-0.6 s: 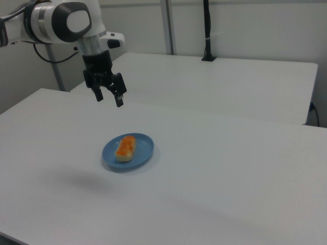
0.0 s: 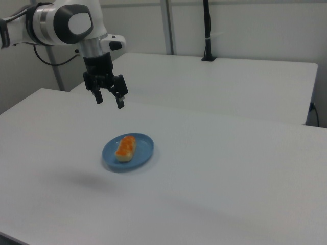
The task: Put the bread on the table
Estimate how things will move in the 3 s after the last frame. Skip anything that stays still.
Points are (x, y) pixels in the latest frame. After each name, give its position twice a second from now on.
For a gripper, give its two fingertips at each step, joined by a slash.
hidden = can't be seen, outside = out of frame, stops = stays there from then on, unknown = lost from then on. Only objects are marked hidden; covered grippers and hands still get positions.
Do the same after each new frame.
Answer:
orange-topped bread: (126, 149) (126, 149) (126, 149) (126, 149) (135, 152) (157, 159) (180, 167)
gripper: (121, 107)/(102, 103) (126, 112)/(105, 109) (131, 131)/(110, 130) (131, 149)/(111, 147) (129, 151)/(119, 150) (147, 135)/(137, 135) (188, 156)/(176, 156)

